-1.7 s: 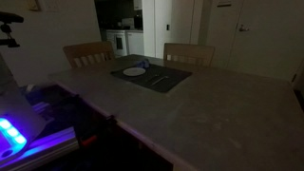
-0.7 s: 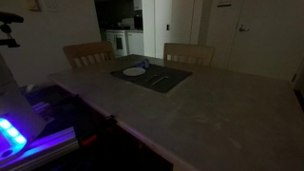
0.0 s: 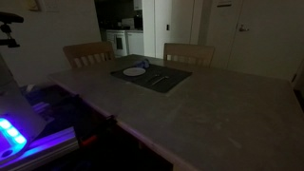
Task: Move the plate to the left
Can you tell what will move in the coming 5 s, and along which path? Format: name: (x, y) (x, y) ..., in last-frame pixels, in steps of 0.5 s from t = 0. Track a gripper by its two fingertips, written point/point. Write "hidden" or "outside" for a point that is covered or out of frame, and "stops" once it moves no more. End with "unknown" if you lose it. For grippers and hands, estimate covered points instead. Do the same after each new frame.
gripper: outside outside (162, 1)/(143, 4) (159, 14)/(141, 15) (158, 19)/(140, 20) (156, 23)/(138, 23) (154, 37)/(137, 34) (150, 55)/(134, 49) (147, 66)/(133, 59) (149, 68)/(136, 62) (149, 69)/(136, 62)

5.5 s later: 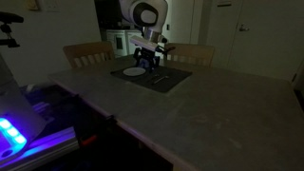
gripper: (151, 73)/(138, 67) (151, 73)/(138, 68) (151, 76)/(139, 70) (151, 76)/(139, 70) (149, 76)/(138, 69) (146, 76)/(135, 68) (146, 75)/(135, 67) (146, 75)/(136, 67) (146, 74)/(136, 66) (145, 74)/(138, 68) (142, 73)/(140, 72)

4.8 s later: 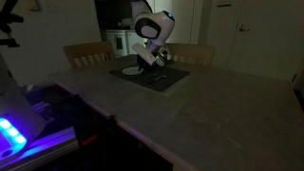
gripper: (143, 74)/(139, 71) (140, 73)/(140, 72) (140, 72)/(140, 72) (141, 72)/(141, 71) (146, 72)/(146, 72) (148, 74)/(147, 72) (145, 76)/(139, 69) (145, 76)/(136, 66) (144, 76)/(136, 67) (141, 75)/(137, 70) (139, 73)/(138, 72)

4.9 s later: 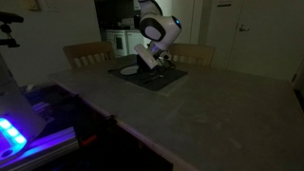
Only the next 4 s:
gripper: (139, 73)/(138, 72) (139, 73)/(138, 72) (139, 71)/(138, 71) (143, 69)/(143, 68) (147, 71)/(147, 70) (141, 75)/(141, 74) (140, 75)/(140, 75) (142, 76)/(138, 69) (145, 69)/(136, 58)

